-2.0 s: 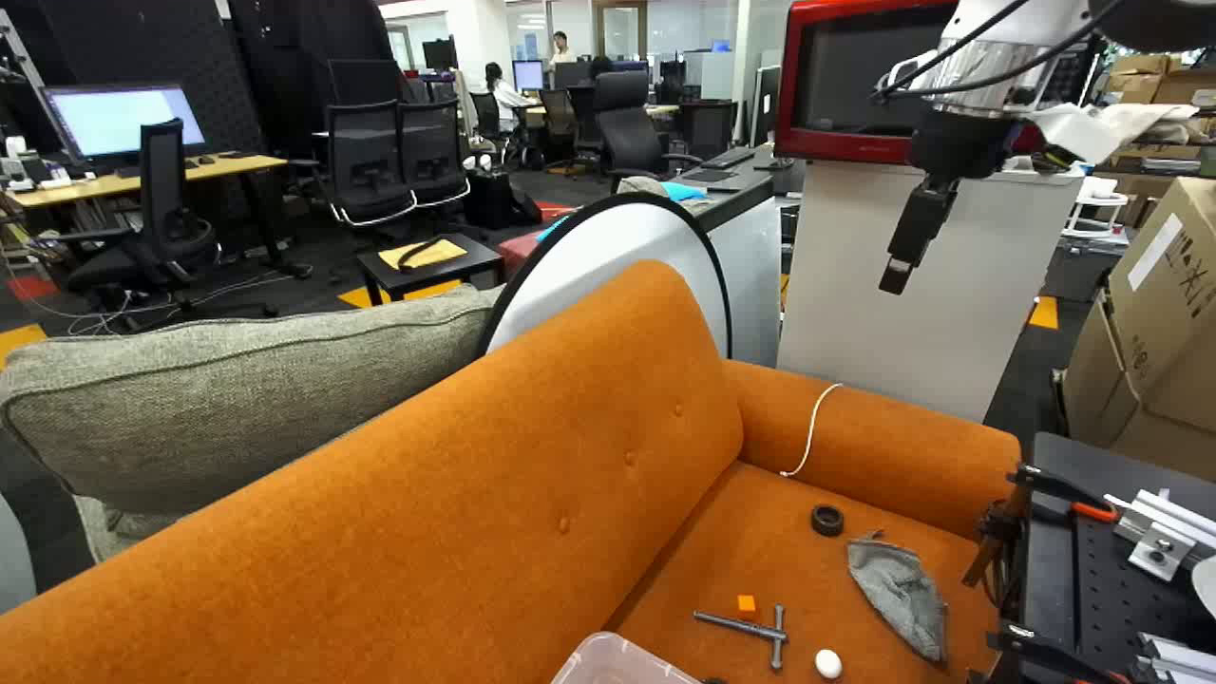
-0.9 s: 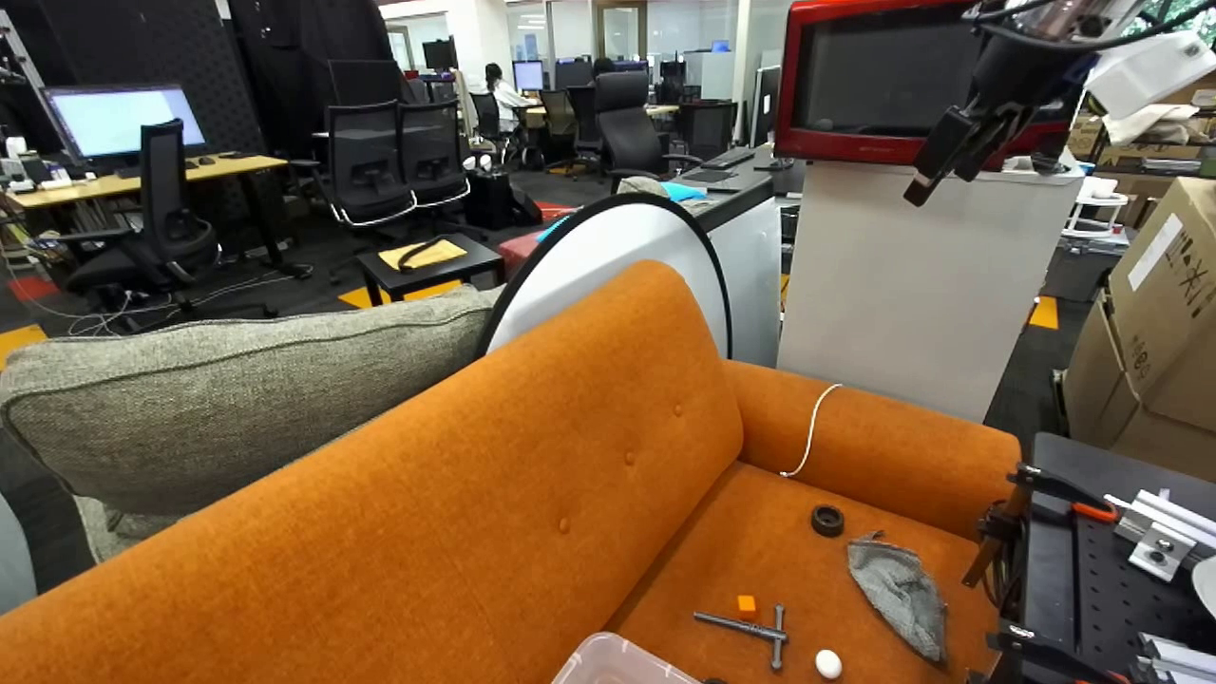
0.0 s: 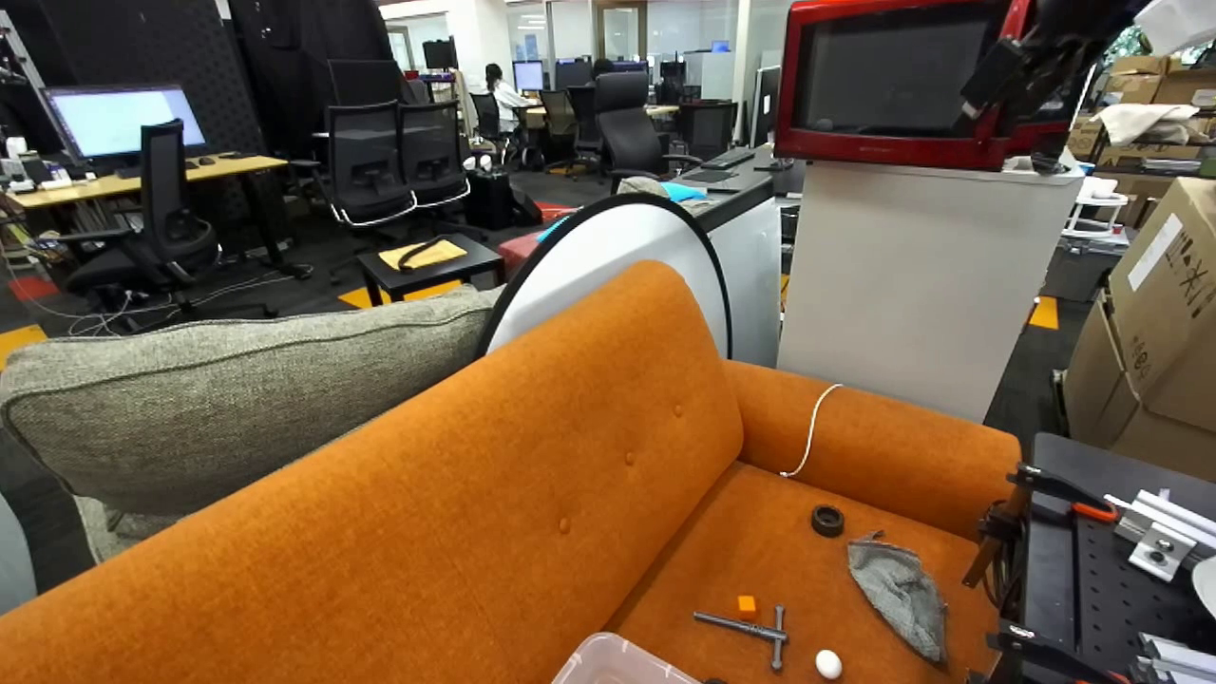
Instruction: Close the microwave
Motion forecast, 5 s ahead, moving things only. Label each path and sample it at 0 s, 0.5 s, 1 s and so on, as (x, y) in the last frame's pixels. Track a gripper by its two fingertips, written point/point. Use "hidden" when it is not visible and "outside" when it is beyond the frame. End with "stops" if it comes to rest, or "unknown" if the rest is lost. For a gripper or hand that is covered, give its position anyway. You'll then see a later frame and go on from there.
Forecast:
black robot gripper: (960, 133)/(1011, 125) (984, 102)/(1032, 100) (984, 97)/(1032, 93) (1006, 68)/(1042, 66) (1007, 68)/(1041, 66) (1004, 64)/(1038, 62) (998, 55)/(1029, 53) (992, 57)/(1020, 55) (969, 61)/(998, 60) (944, 66)/(971, 64) (937, 74)/(962, 70)

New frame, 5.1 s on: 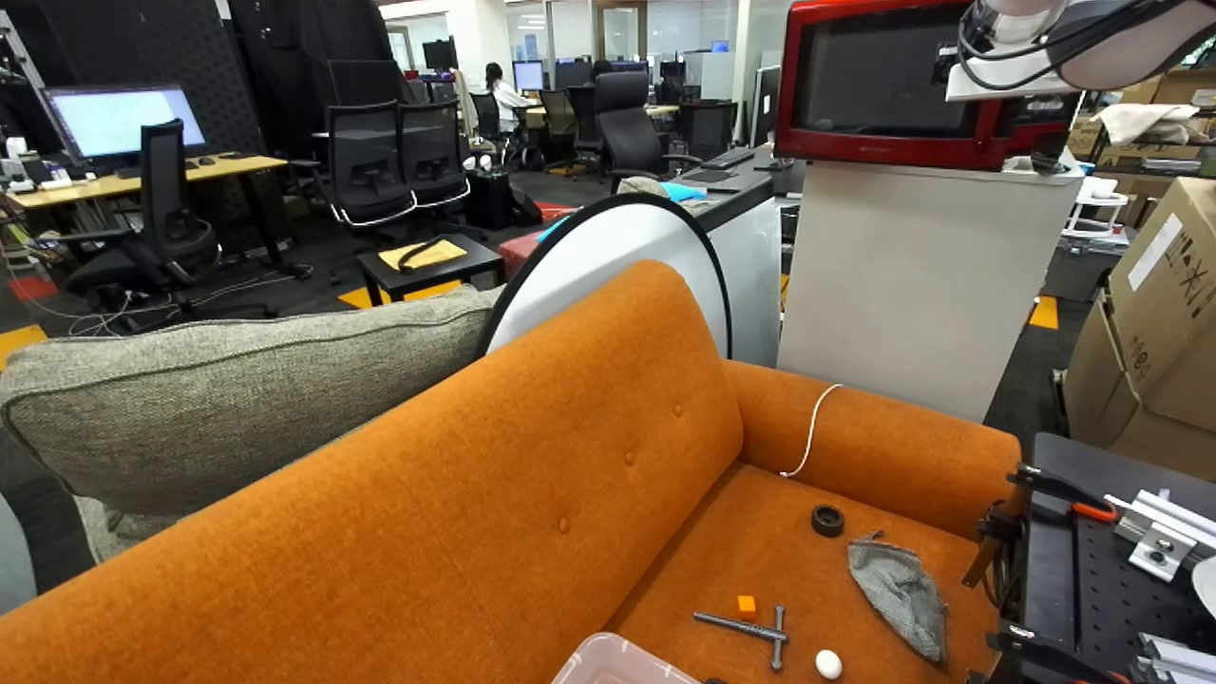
black robot gripper: (937, 76)/(961, 72) (941, 73)/(965, 70) (946, 70)/(968, 67) (951, 66)/(971, 65) (961, 66)/(980, 65) (971, 66)/(989, 65) (975, 72)/(992, 70) (975, 74)/(992, 72) (972, 76)/(989, 74) (956, 66)/(974, 64) (937, 51)/(955, 49)

